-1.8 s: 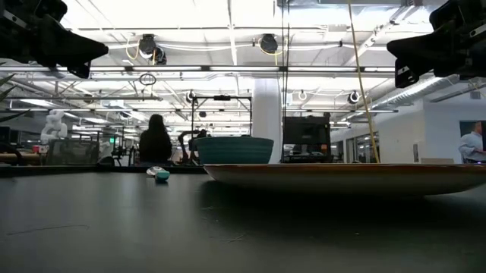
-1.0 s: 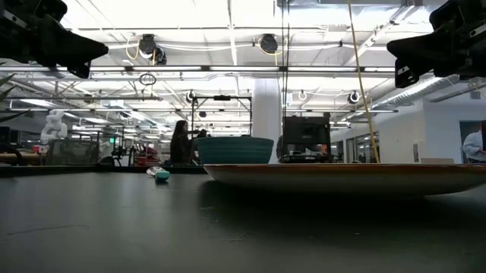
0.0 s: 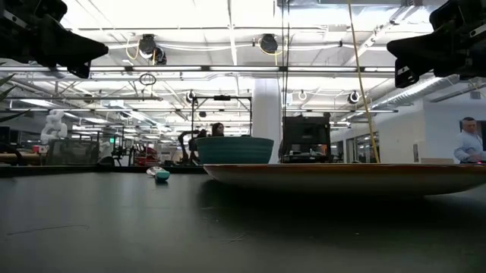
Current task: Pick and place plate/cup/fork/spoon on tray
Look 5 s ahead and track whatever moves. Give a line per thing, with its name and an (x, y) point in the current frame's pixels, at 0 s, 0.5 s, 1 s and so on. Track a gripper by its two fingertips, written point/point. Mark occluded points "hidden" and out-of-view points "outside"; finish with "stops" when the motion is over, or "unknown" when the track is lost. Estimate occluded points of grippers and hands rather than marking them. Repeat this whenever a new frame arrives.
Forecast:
left gripper: (106, 49)/(108, 51) (111, 44)/(112, 46) (115, 39)/(117, 41) (126, 38)/(128, 40) (146, 46)/(148, 48) (173, 65)/(175, 67) (199, 74)/(200, 76) (218, 82)/(219, 83) (229, 92)/(230, 93) (229, 112)/(230, 113) (221, 121)/(222, 121)

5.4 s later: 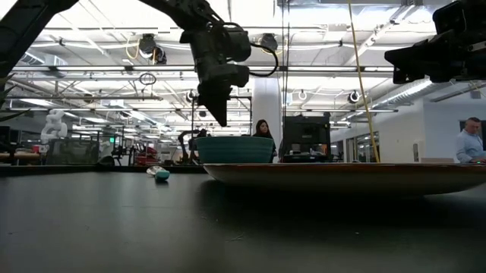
teal ribbed bowl: (235, 155) (235, 155) (235, 155) (235, 155) (235, 155) (235, 155) (231, 154) (227, 153) (232, 137) (227, 119) (226, 85)
left gripper: (223, 124)/(225, 125) (225, 124)/(229, 124) (221, 144)/(226, 141) (216, 152)/(223, 149) (216, 155)/(223, 151) (215, 159)/(222, 154) (216, 156)/(221, 153) (219, 149)/(221, 147) (224, 135)/(226, 133) (220, 119)/(222, 118) (221, 88)/(223, 88)

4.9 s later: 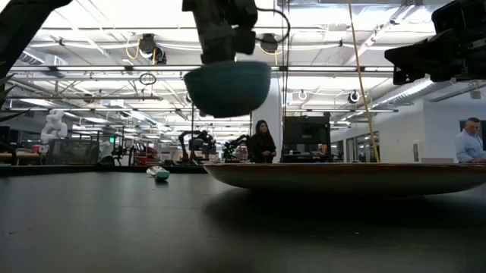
teal ribbed bowl: (228, 88) (219, 73) (211, 44) (191, 33) (174, 46) (175, 54) (198, 27) (228, 34) (253, 46) (288, 54) (306, 73)
left gripper: (221, 91)/(223, 91) (219, 77)/(221, 78) (213, 46)/(216, 47) (192, 32)/(194, 34) (176, 45)/(178, 46) (175, 52)/(177, 54) (195, 26)/(197, 28) (220, 33)/(223, 35) (242, 46)/(245, 48) (274, 57)/(276, 58) (292, 76)/(293, 78)

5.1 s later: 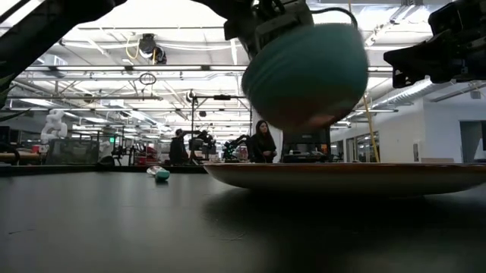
teal ribbed bowl: (305, 77) (293, 99) (288, 118) (291, 124) (289, 135) (294, 136) (302, 135) (302, 128) (303, 130) (304, 134) (305, 136)
left gripper: (292, 80)/(293, 82) (280, 101)/(282, 102) (275, 119)/(276, 120) (277, 126)/(279, 126) (276, 137)/(277, 137) (281, 137)/(283, 137) (289, 139)/(290, 139) (291, 141)/(291, 139) (292, 136)/(291, 135) (294, 131)/(291, 131) (293, 120)/(290, 120)

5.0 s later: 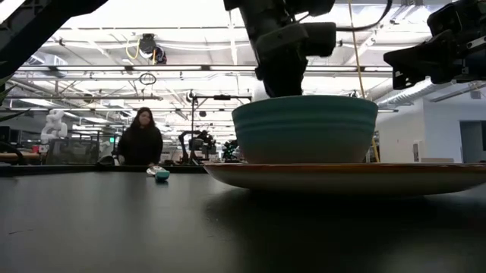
left gripper: (293, 118)/(289, 119) (301, 87)/(298, 88) (302, 63)/(298, 64) (264, 0)/(261, 1) outside (170, 5)/(174, 6) (182, 29)/(185, 31) (165, 40)/(168, 42) (159, 39)/(163, 42) (153, 66)/(156, 67) (144, 82)/(147, 83)
right gripper: (385, 56)/(384, 58) (385, 58)/(384, 60) (385, 61)/(384, 63) (384, 61)/(383, 63) (384, 61)/(382, 63) (384, 62)/(382, 64) (384, 62)/(382, 64) (384, 62)/(382, 65) (384, 63)/(382, 65) stops

